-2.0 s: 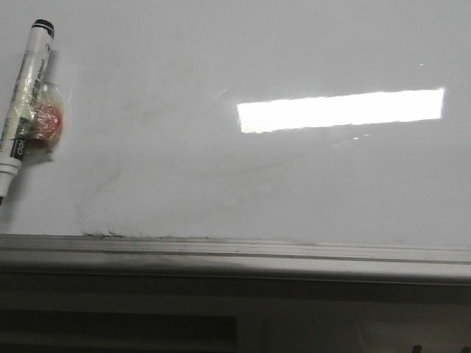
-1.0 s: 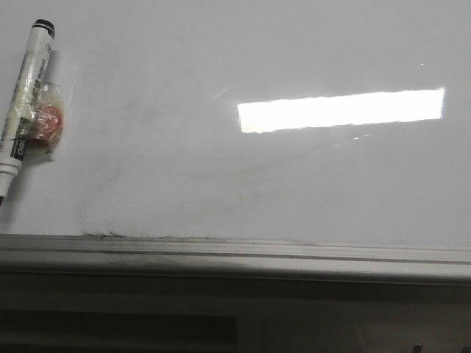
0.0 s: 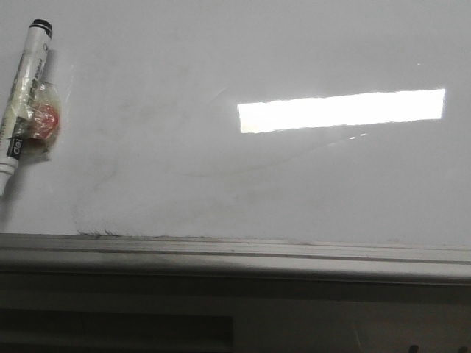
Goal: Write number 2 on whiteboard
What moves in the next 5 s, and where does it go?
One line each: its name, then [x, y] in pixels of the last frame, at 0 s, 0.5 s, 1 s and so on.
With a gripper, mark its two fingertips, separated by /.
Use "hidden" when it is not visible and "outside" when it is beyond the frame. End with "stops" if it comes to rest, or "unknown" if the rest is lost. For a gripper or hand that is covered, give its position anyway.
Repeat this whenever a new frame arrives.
white marker with taped red magnet: [26, 110] [26, 110] [24, 110] [33, 108] [22, 76] [48, 38] [55, 61] [57, 73] [65, 70] [112, 41] [160, 12]
left gripper: outside outside [42, 162]/[0, 143] [46, 152]/[9, 134] [28, 134]/[0, 114] [56, 109]/[10, 74] [54, 144]/[15, 93] [52, 155]/[18, 100] [52, 160]/[18, 101] outside outside
right gripper: outside outside outside outside outside outside [157, 64]/[147, 0] outside [103, 0]/[136, 0] outside outside

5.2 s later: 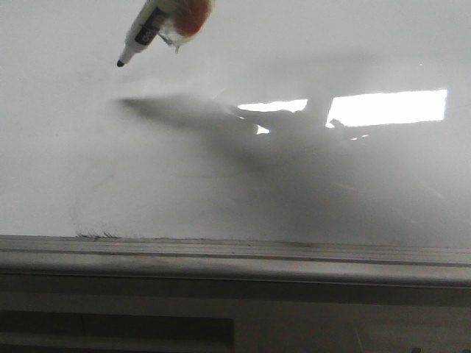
white marker with taped red magnet: [179, 0] [195, 13] [166, 114] [265, 134] [263, 41] [125, 57] [91, 61] [78, 70] [30, 70] [3, 83] [10, 96]
left gripper: outside outside outside outside outside [86, 146]/[64, 57] [83, 139]/[52, 76] [73, 149]/[32, 107] [33, 134]/[9, 108] [5, 133]/[0, 115] [20, 148]/[0, 129]
right gripper: outside outside [184, 71]/[210, 79] [312, 96]/[333, 103] outside [146, 3]/[173, 0] outside outside outside outside outside

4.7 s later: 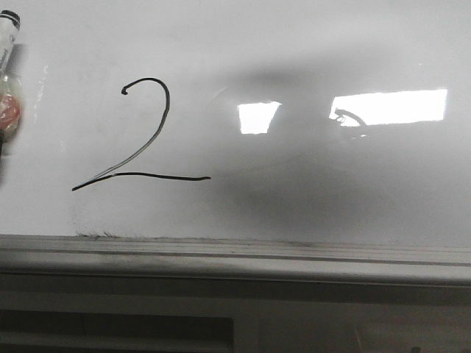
white marker with taped red magnet: [2, 96] [15, 96] [33, 91] stops
left gripper: [1, 143]/[0, 125] [32, 151]/[0, 132] [51, 146]/[14, 125] [72, 124]/[16, 110] [0, 110]/[17, 47] outside outside outside outside outside outside

